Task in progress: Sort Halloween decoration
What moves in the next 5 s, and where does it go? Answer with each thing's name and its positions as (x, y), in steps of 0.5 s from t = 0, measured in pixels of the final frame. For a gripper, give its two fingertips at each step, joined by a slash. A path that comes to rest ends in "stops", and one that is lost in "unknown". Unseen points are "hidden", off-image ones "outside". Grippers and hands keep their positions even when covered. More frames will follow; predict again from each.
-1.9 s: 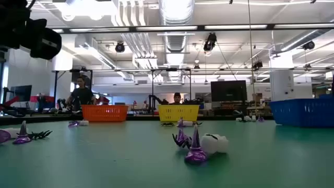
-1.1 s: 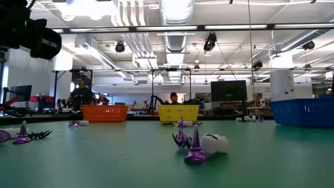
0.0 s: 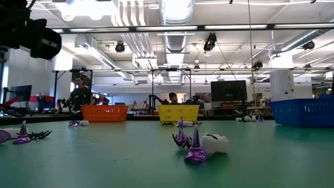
robot's left gripper: (41, 22)/(28, 16) (41, 23)/(28, 16) (41, 22)/(28, 16) (41, 22)/(28, 16) (46, 23)/(34, 20) (50, 25)/(38, 20) (53, 25)/(45, 14) (53, 14)/(44, 3) (65, 22)/(59, 13) (75, 32)/(72, 24) (82, 13)/(79, 5)

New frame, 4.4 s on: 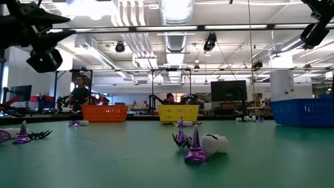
robot's left gripper: (74, 31)/(70, 23) (80, 22)/(77, 14) (86, 19)/(86, 13) (90, 16)/(91, 10) (94, 17)/(96, 8) (97, 28)/(98, 21) (75, 68)/(78, 65) (62, 94)/(65, 93) (68, 109)/(73, 108) (77, 115)/(80, 116) (70, 123)/(72, 126)
robot's right gripper: outside outside outside/(286, 6) outside/(284, 9) outside/(284, 9) outside outside outside stops

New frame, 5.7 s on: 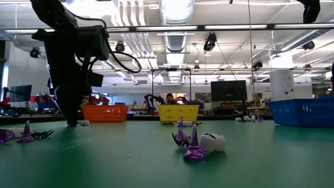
purple witch hat: (73, 123) (67, 123) (64, 118) (73, 111) (81, 107) (88, 104) (95, 101) hidden hidden hidden hidden
robot's left gripper: (71, 127)/(72, 129) (66, 128)/(66, 128) (67, 121)/(67, 121) (75, 109)/(75, 109) (91, 95)/(91, 95) (97, 91)/(97, 91) (97, 98)/(97, 98) (109, 100)/(109, 100) (110, 105)/(111, 105) (109, 106)/(112, 106) (108, 93)/(110, 92)

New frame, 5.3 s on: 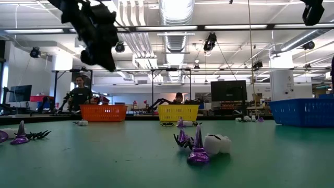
robot's left gripper: (113, 70)/(114, 68) (110, 45)/(111, 42) (104, 33)/(104, 31) (104, 32)/(103, 29) (104, 32)/(103, 30) (104, 32)/(103, 30) (103, 33)/(102, 30) (101, 34)/(99, 32) stops
robot's right gripper: outside outside outside outside outside (282, 5)/(287, 14) outside outside outside outside outside

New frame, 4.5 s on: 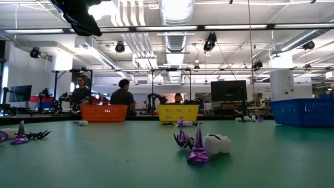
robot's left gripper: (100, 35)/(99, 32) (100, 35)/(99, 32) (99, 35)/(98, 32) (98, 36)/(96, 34) (98, 36)/(97, 34) (100, 35)/(98, 32) (100, 35)/(98, 32) (100, 35)/(98, 32) (99, 37)/(97, 34) (92, 41)/(91, 39) (82, 41)/(80, 39)
robot's right gripper: outside outside outside outside outside (330, 76)/(330, 76) (325, 81)/(331, 81) (322, 82)/(332, 82) (306, 74)/(315, 75) (277, 50)/(284, 52) (253, 39)/(259, 43)

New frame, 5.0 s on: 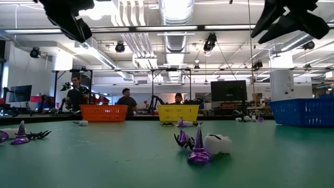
robot's left gripper: (82, 41)/(80, 39) (75, 61)/(72, 59) (89, 62)/(84, 60) (97, 78)/(92, 77) (115, 92)/(111, 93) (136, 83)/(135, 84) (154, 88)/(153, 88) (164, 104)/(161, 104) (162, 114)/(161, 114) (166, 122)/(165, 122) (167, 127)/(167, 127)
robot's right gripper: (253, 39)/(259, 43) (243, 34)/(248, 38) (239, 39)/(244, 41) (238, 41)/(241, 41) (247, 47)/(250, 46) (245, 53)/(247, 52) (245, 54)/(247, 52) stops

